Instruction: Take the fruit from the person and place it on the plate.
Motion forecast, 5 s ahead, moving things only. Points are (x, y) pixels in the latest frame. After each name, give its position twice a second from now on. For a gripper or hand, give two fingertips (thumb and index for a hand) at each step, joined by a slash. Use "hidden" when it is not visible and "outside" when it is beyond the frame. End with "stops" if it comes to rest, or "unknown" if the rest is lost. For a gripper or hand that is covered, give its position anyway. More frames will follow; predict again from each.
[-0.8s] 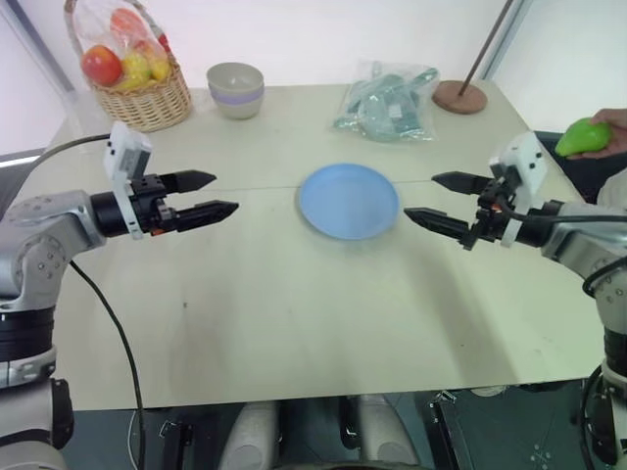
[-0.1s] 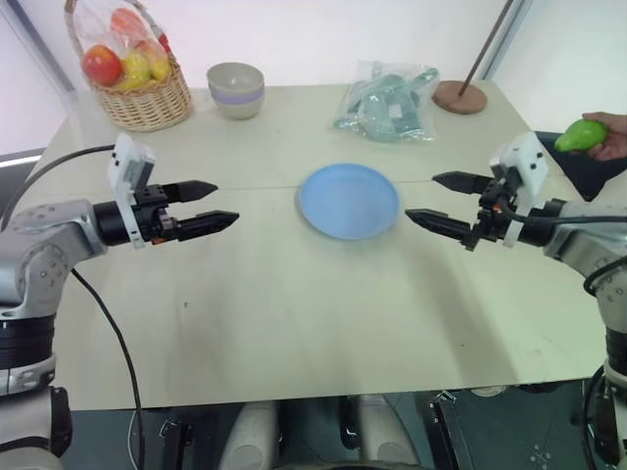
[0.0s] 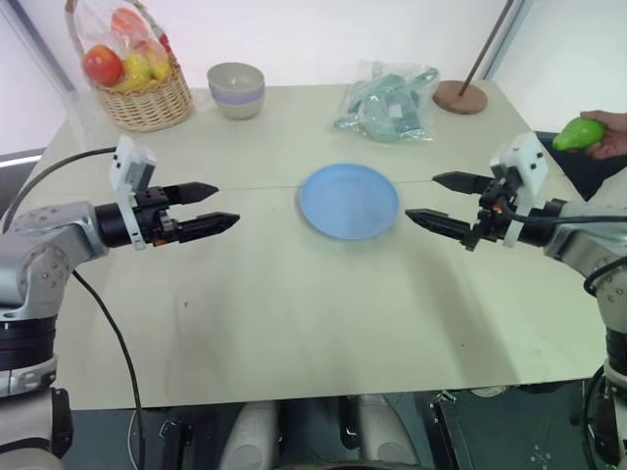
green pear: (580, 134) (504, 116) (401, 102) (387, 108) (374, 115) (364, 119) (364, 121) (360, 111) (360, 107) (349, 153) (338, 173)
left gripper: (219, 189)/(240, 216) (222, 188)/(243, 215) (223, 183)/(246, 211) (224, 182)/(247, 210) (225, 181)/(248, 209) (225, 180)/(249, 206) (225, 179)/(249, 206) (223, 178)/(249, 205) (223, 178)/(249, 205) (228, 184)/(252, 214) (233, 198)/(254, 230)
right gripper: (405, 211)/(432, 178) (404, 212)/(432, 179) (403, 211)/(433, 180) (383, 187)/(412, 168) (364, 164)/(391, 155) (347, 148)/(374, 144) (336, 139)/(367, 133) (332, 134)/(364, 121) (335, 132)/(361, 123) (333, 181)/(358, 167) (327, 197)/(350, 176)
person's hand: (581, 115)/(570, 150) (512, 100)/(496, 110) (418, 92)/(380, 83) (406, 96)/(365, 88) (393, 100)/(351, 94) (384, 104)/(339, 98) (385, 107)/(338, 101) (378, 98)/(331, 89) (378, 75)/(324, 77) (590, 161)/(598, 159) outside

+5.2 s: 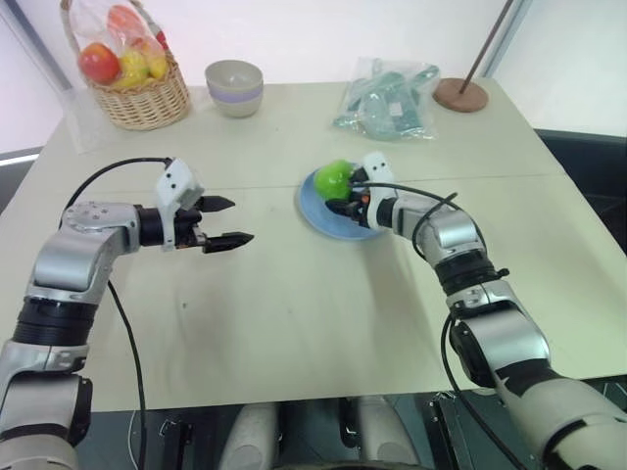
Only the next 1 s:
right gripper: (324, 204)/(347, 179) (320, 207)/(348, 176) (367, 190)/(398, 160)

